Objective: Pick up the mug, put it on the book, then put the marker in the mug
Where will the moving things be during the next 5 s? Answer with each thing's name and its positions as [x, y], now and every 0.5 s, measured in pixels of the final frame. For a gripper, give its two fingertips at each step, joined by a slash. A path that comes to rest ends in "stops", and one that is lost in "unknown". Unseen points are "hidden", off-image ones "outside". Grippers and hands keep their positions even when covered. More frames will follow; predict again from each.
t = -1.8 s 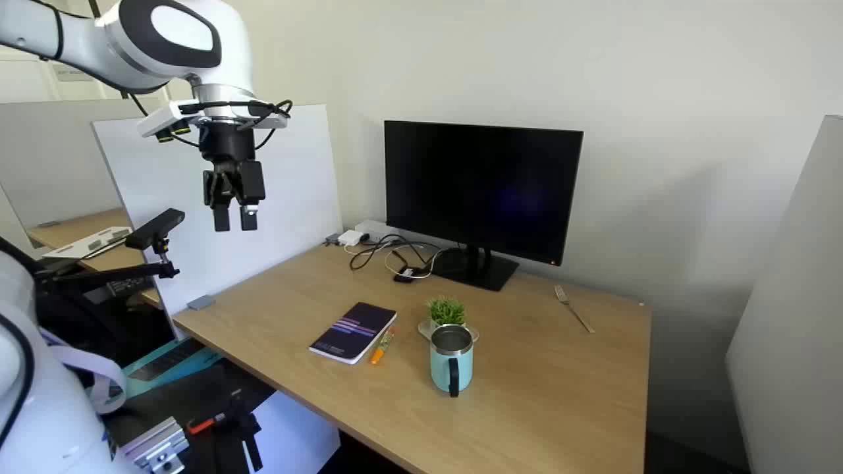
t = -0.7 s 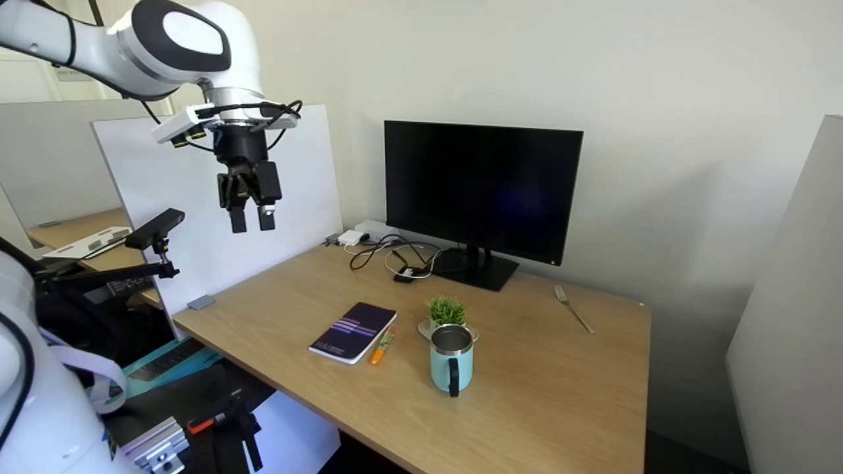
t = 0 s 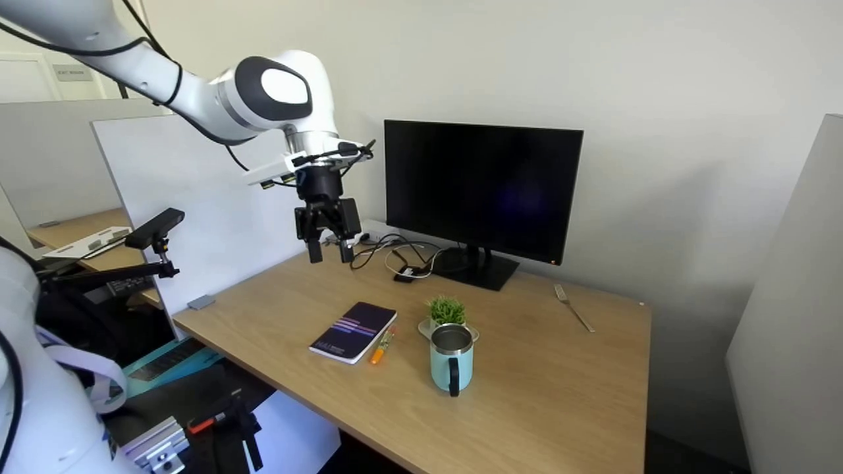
light blue mug with black handle: [452, 359] [452, 359] [452, 359] [452, 359] [452, 359] [452, 359] [452, 359] [442, 358] [422, 330] [390, 299] [319, 267]
gripper: [348, 260]/[318, 262] [402, 293]/[373, 286] [430, 310]/[402, 302] [445, 323]/[418, 312] [439, 336]/[414, 320] [447, 345]/[422, 328] [442, 351]/[422, 337] [430, 347]/[423, 343] [424, 341]/[421, 339] [379, 286]/[376, 285] [306, 262]/[303, 261]

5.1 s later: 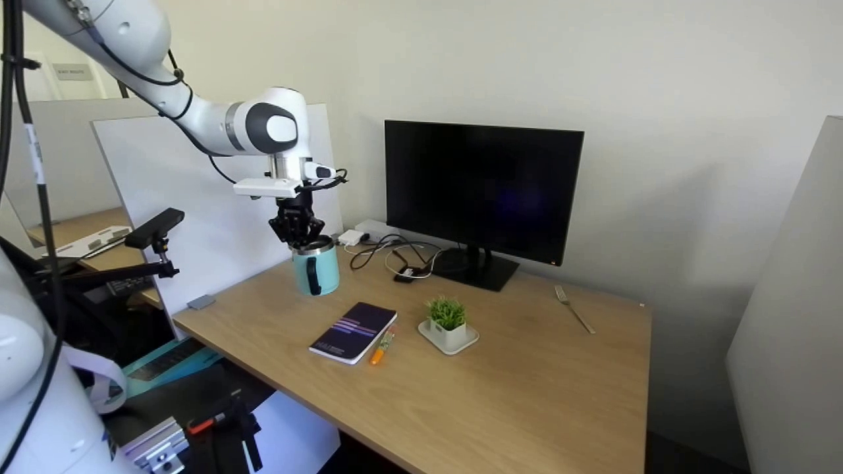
light blue mug with black handle: [316, 266] [326, 271] [350, 272] [355, 285] [361, 298] [363, 306] stops
gripper: [303, 261]/[300, 261] [312, 267]/[309, 267] [339, 263]/[336, 262] [351, 273]/[348, 272] [356, 288]/[354, 287] [351, 300]/[349, 299] [355, 302]/[341, 298] [359, 262]/[332, 258] [333, 218]/[301, 221] [355, 247]/[316, 245] [366, 269]/[328, 261]

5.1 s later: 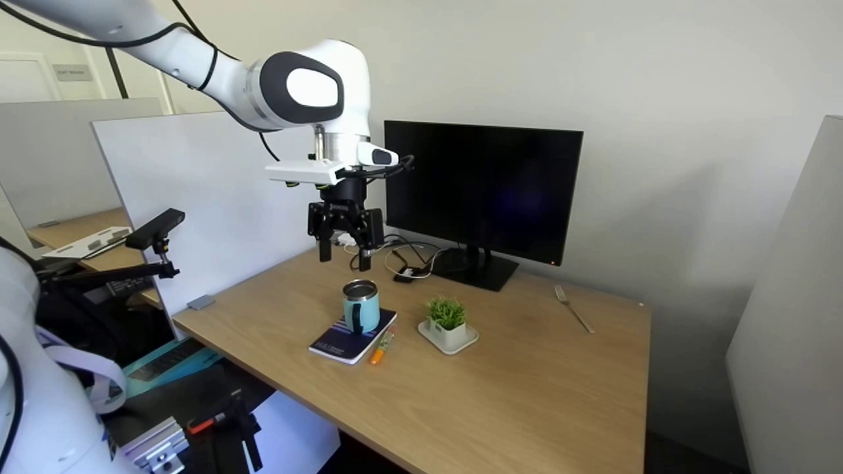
gripper: [366, 269]/[328, 261] [366, 269]/[328, 262] [366, 269]/[328, 262] [366, 269]/[328, 262] [370, 271]/[333, 264] [387, 284]/[349, 278] [389, 310]/[352, 303] [402, 334]/[365, 326] [408, 337]/[373, 330] [405, 336]/[371, 329] [400, 341]/[367, 333]

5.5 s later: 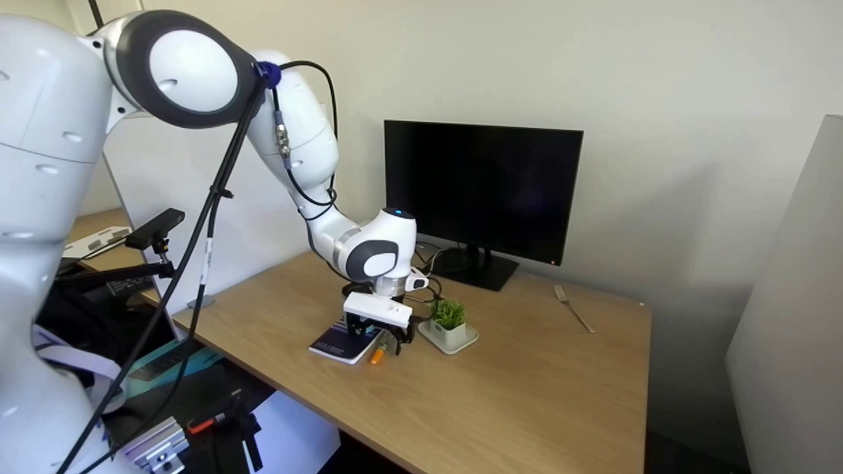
marker with orange cap: [382, 348] [382, 348] [382, 348] [384, 346] [378, 318] [371, 289] [361, 254] [352, 225] [362, 228] [365, 231] [345, 233]
gripper: [397, 352]/[363, 343] [395, 356]/[362, 348] [387, 357]/[371, 353] [386, 357]/[378, 355] [399, 336]/[391, 334] [391, 302]/[383, 301] [351, 262]/[344, 258] [343, 224]/[338, 218] [353, 224]/[350, 217] [357, 236]/[356, 229] [332, 232]/[333, 225]

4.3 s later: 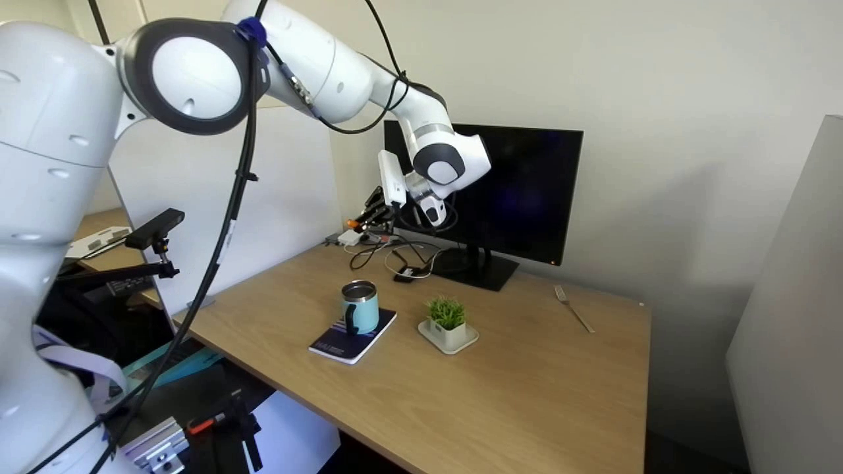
marker with orange cap: [369, 230] [355, 233] [324, 232] [313, 248] [317, 266] [330, 276] [340, 276] [342, 286] [345, 294] [357, 304] [357, 304]
gripper: [357, 233]/[356, 226] [343, 234]/[343, 228] [312, 232]/[313, 225] [298, 247]/[299, 241] [306, 266]/[307, 259] [317, 277]/[317, 270] [328, 278]/[327, 271] [330, 290]/[329, 283] [332, 295]/[331, 288] [334, 302]/[330, 289] [347, 293]/[337, 268]

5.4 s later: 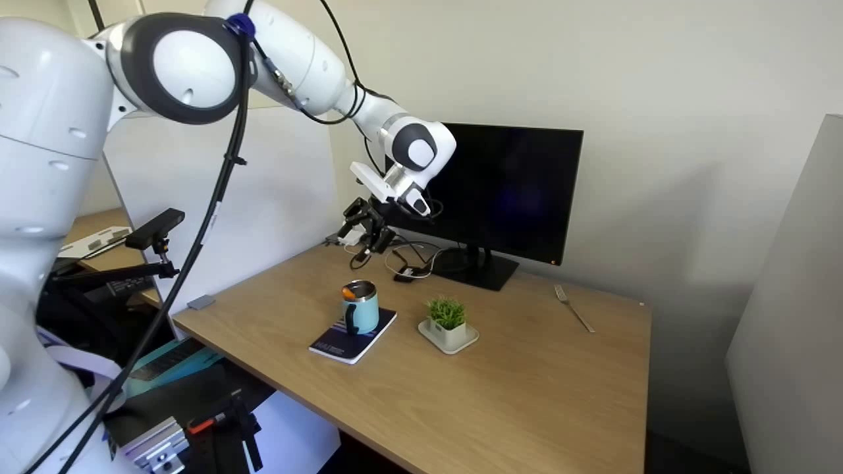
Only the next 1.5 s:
gripper: [359, 262]/[341, 240] [369, 248]/[344, 232] [368, 275]/[341, 258] [364, 295]/[337, 277]

